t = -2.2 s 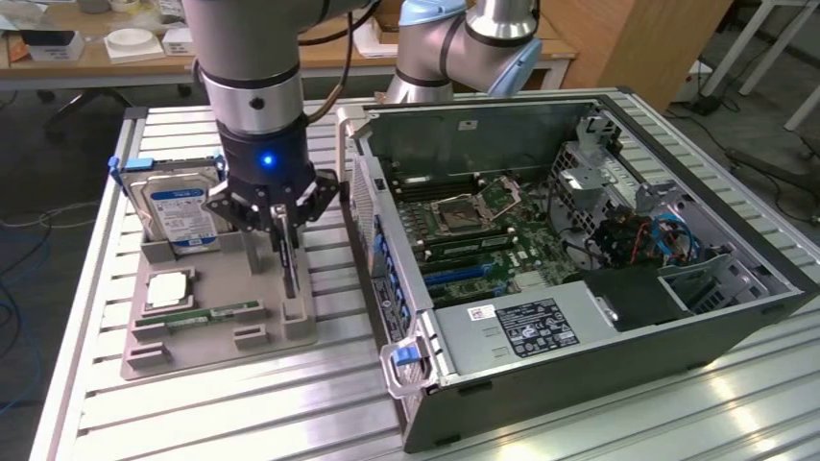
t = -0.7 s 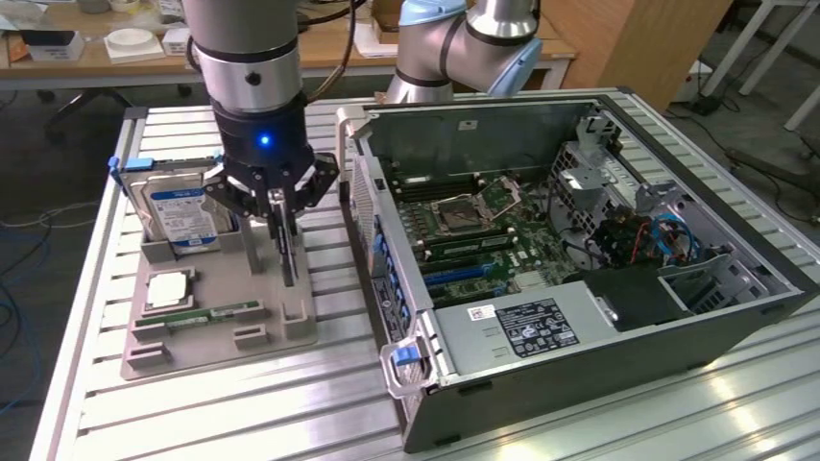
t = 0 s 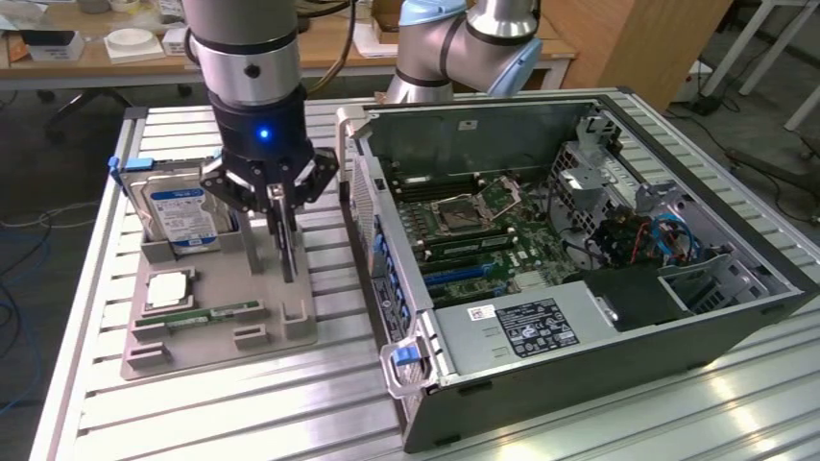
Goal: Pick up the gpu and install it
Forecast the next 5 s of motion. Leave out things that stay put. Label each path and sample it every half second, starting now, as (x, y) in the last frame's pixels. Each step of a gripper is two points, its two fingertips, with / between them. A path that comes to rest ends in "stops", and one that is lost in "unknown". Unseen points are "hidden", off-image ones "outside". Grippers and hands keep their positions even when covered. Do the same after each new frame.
black graphics card: (282, 236) (282, 232) (282, 230) (282, 229) (282, 227) (281, 225) (281, 222) (281, 220) (280, 217) stops
gripper: (289, 225)/(275, 227) (289, 222)/(274, 224) (289, 220)/(274, 222) (289, 219)/(274, 221) (288, 217)/(274, 220) (288, 215)/(273, 217) (288, 213)/(273, 215) (287, 211)/(272, 213) (287, 209)/(272, 211) stops

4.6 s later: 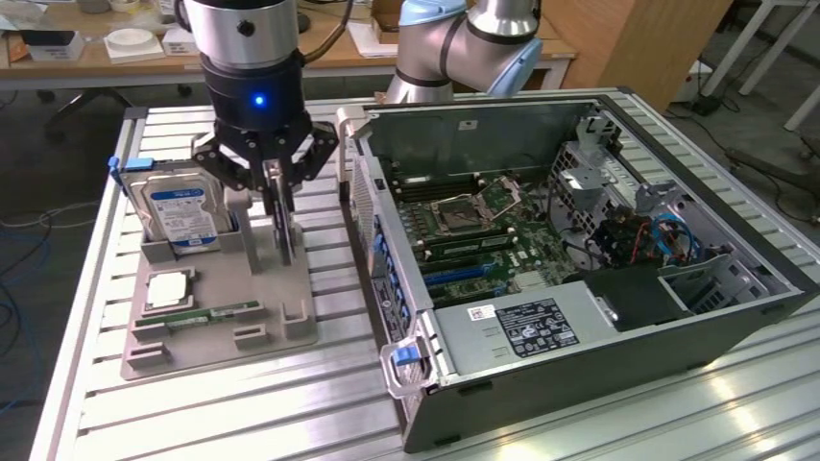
black graphics card: (279, 214) (279, 211) (278, 209) (277, 205) (277, 202) (277, 198) (277, 195) (276, 192) (276, 188) (275, 184) (275, 181)
gripper: (287, 206)/(271, 208) (286, 203)/(271, 205) (286, 200)/(271, 202) (286, 198)/(270, 200) (285, 195)/(269, 197) (285, 191)/(269, 194) (284, 189)/(268, 191) (284, 186)/(268, 188) (284, 182)/(267, 185) (283, 179)/(267, 181) (282, 176)/(266, 178)

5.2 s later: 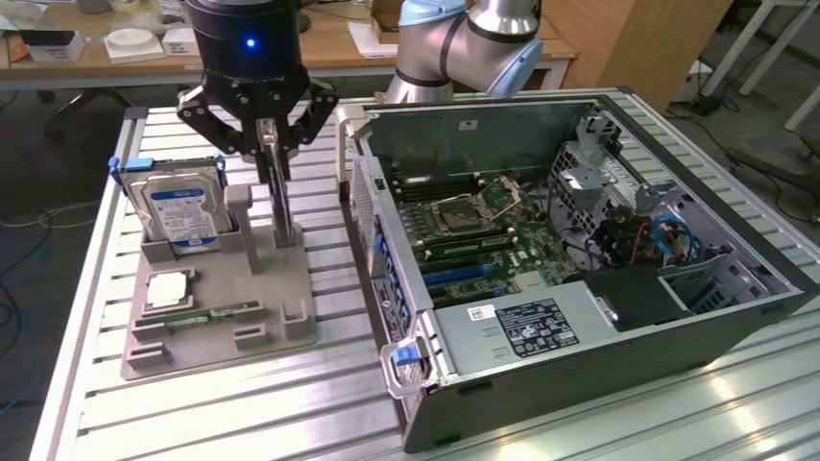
black graphics card: (274, 179) (274, 176) (274, 172) (273, 169) (273, 165) (272, 162) (272, 157) (272, 152) (271, 149) stops
gripper: (282, 174)/(266, 177) (282, 171)/(265, 173) (281, 168)/(265, 170) (281, 164)/(264, 167) (280, 161)/(264, 163) (280, 157)/(263, 159) (279, 153)/(262, 155) (279, 149)/(262, 151) (278, 145)/(261, 148) stops

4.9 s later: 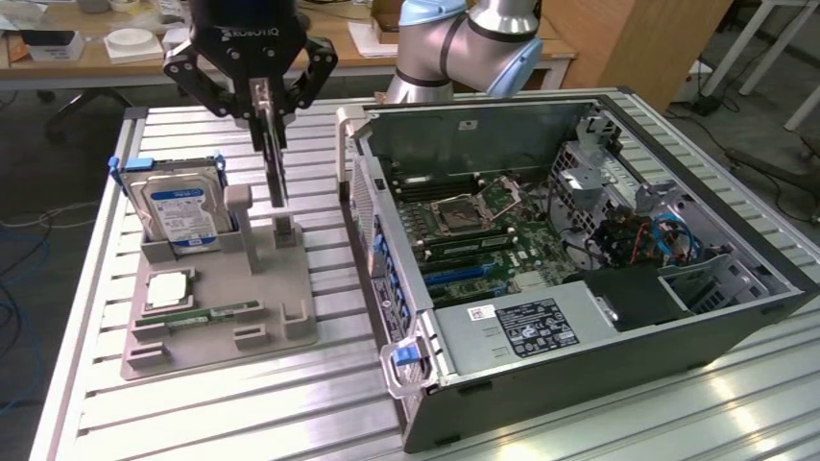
black graphics card: (270, 146) (270, 143) (270, 142) (269, 140) (269, 138) (268, 135) (268, 132) (268, 129) (273, 129) (279, 128) (287, 127)
gripper: (278, 142)/(261, 144) (278, 139)/(260, 141) (278, 137)/(260, 139) (278, 139)/(260, 141) (278, 138)/(260, 140) (277, 133)/(259, 135) (276, 129)/(258, 131) (276, 129)/(258, 131) (279, 129)/(260, 130) (287, 128)/(269, 130) (294, 128)/(276, 129)

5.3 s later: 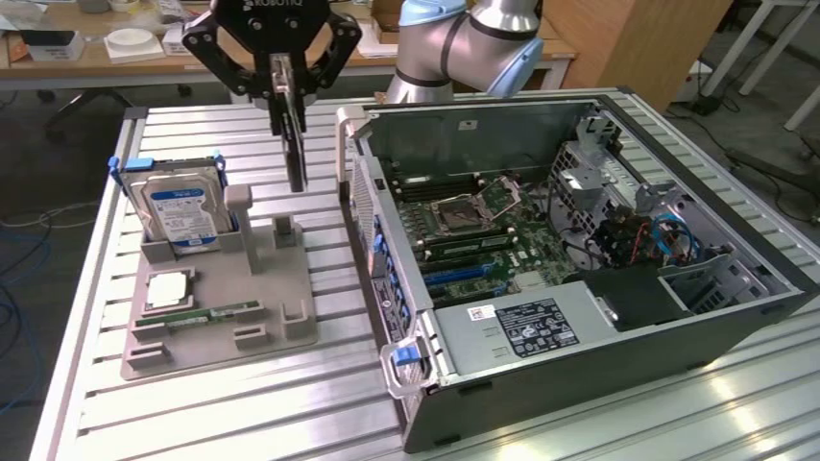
black graphics card: (291, 127) (299, 126) (308, 125) (318, 124) (326, 124) (334, 124) (342, 124) (350, 124) (360, 124) (367, 125) (375, 128)
gripper: (298, 127)/(280, 129) (306, 127)/(288, 128) (314, 126)/(296, 128) (321, 125)/(304, 127) (329, 125)/(312, 127) (337, 124)/(320, 126) (345, 124)/(328, 125) (353, 123)/(336, 125) (361, 123)/(344, 124) (368, 122)/(352, 124) (376, 121)/(360, 123)

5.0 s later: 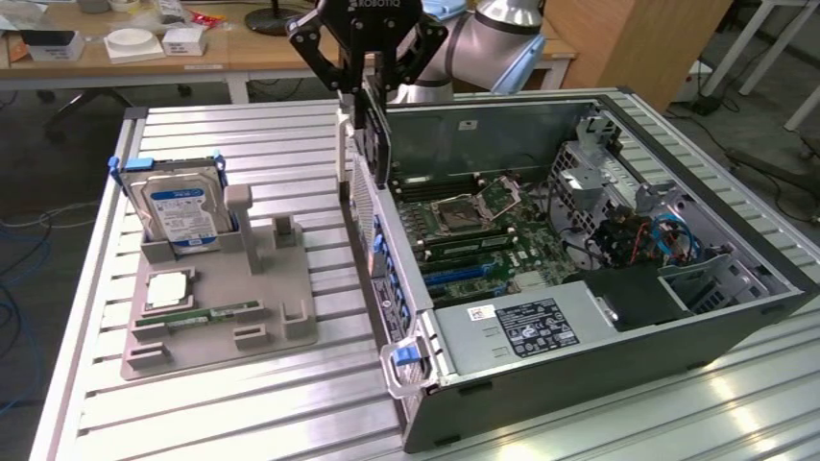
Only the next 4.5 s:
black graphics card: (375, 128) (384, 126) (392, 125) (400, 124) (407, 124) (414, 123) (423, 123) (429, 123) (436, 123) (442, 123)
gripper: (376, 121)/(360, 123) (383, 121)/(367, 122) (391, 120)/(375, 122) (398, 120)/(382, 121) (405, 119)/(390, 121) (413, 119)/(397, 120) (420, 118)/(405, 120) (427, 118)/(412, 119) (434, 117)/(419, 119) (441, 117)/(426, 118)

